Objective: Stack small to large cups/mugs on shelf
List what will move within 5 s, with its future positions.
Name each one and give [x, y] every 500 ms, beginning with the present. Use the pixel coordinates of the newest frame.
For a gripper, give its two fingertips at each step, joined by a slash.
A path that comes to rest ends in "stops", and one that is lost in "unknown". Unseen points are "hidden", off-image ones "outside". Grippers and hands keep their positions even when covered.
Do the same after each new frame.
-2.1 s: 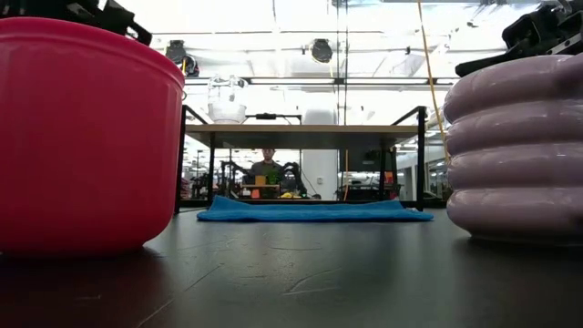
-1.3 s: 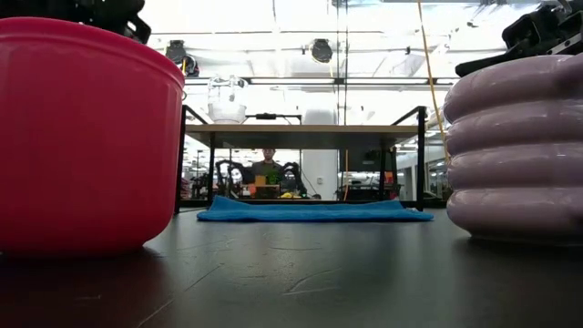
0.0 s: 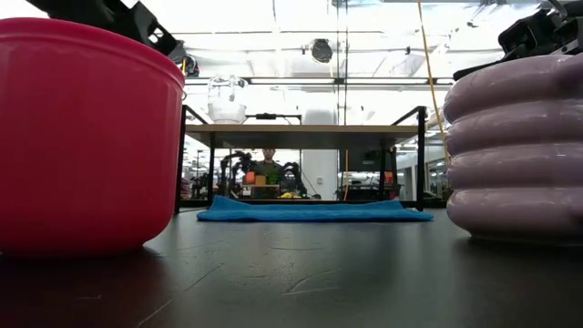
left gripper: [87, 71]/[120, 84] [80, 64]/[126, 80] [83, 23]/[138, 47] [91, 0]/[148, 17] [101, 2]/[157, 17] [113, 10]/[165, 39] [121, 33]/[170, 67] [125, 64]/[173, 91] [129, 73]/[177, 98] [134, 82]/[181, 106] [142, 89]/[183, 110]
right gripper: [453, 76]/[456, 74] [453, 76]/[456, 74] [453, 76]/[456, 74] [453, 76]/[456, 74] [453, 79]/[457, 77] [454, 87]/[458, 85] [455, 92]/[458, 90] stops

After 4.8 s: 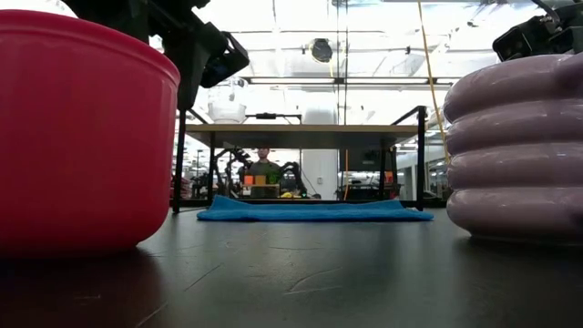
red mug: [81, 134] [81, 134] [118, 106] [154, 79] [178, 53] [185, 32] [185, 25] [185, 18] [196, 38] [181, 46] [169, 61]
left gripper: [137, 87]/[184, 110] [149, 91]/[180, 109] [173, 66]/[197, 82] [197, 41]/[214, 55] [205, 20]/[217, 31] [189, 5]/[199, 14] [180, 2]/[187, 12] [170, 0]/[175, 10] [177, 26]/[181, 33] [162, 36]/[164, 43] [149, 55]/[151, 61]

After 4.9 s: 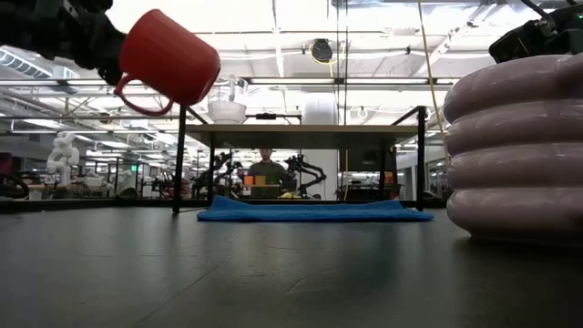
red mug: [169, 60] [169, 65] [169, 71] [172, 59] [203, 25] [240, 12] [267, 18] [289, 25] [292, 29] [294, 34] [296, 42]
left gripper: [149, 54]/[151, 60] [149, 59]/[151, 65] [149, 64]/[151, 71] [153, 54]/[155, 60] [185, 20]/[188, 26] [225, 4]/[228, 10] [252, 11]/[254, 16] [275, 16]/[277, 21] [278, 21]/[280, 24] [280, 26]/[283, 29] [280, 34]/[283, 36]

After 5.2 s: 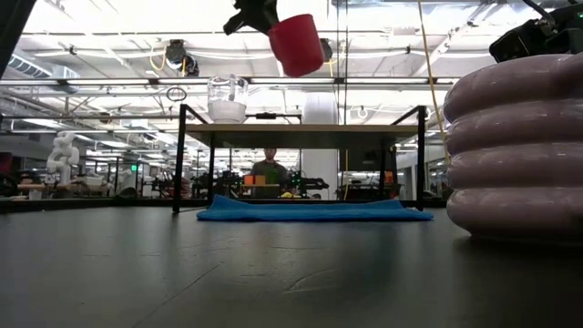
red mug: [296, 46] [294, 56] [293, 75] [285, 81] [283, 81] [282, 79] [282, 84] [282, 89] [282, 92] [283, 94] [284, 97]
left gripper: [280, 37]/[283, 39] [278, 46]/[281, 47] [277, 63]/[280, 64] [268, 66]/[271, 67] [267, 65]/[271, 66] [267, 64]/[271, 65] [267, 68]/[271, 69] [267, 73]/[271, 74] [268, 77]/[271, 78] [269, 81]/[272, 82] [270, 86]/[273, 87]

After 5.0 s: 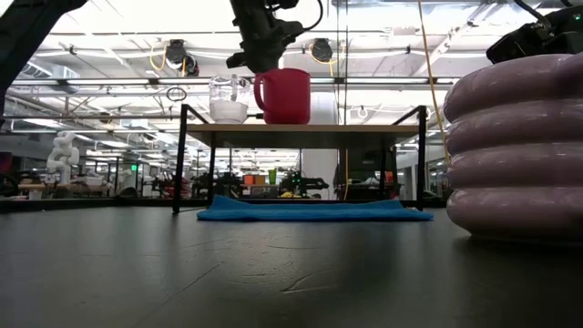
left gripper: [270, 86]/[273, 87] [269, 85]/[273, 86] [268, 85]/[273, 86] [267, 85]/[276, 85] [264, 85]/[284, 83] [261, 86]/[290, 82] [261, 76]/[286, 68] [262, 65]/[280, 50] outside outside [173, 0]/[180, 0]

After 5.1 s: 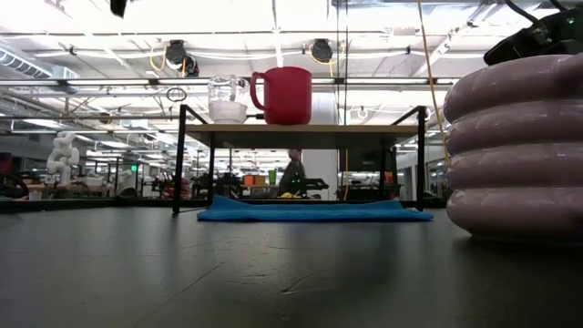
left gripper: [173, 0]/[180, 0] [170, 70]/[174, 68] [164, 78]/[168, 77] [165, 77]/[169, 76] [164, 82]/[168, 80] stops
right gripper: [452, 107]/[455, 105] [450, 104]/[454, 102] [443, 98]/[447, 97] [436, 118]/[441, 116] [418, 111]/[422, 110] [400, 105]/[404, 104] [393, 104]/[397, 102] [393, 107]/[397, 105] stops

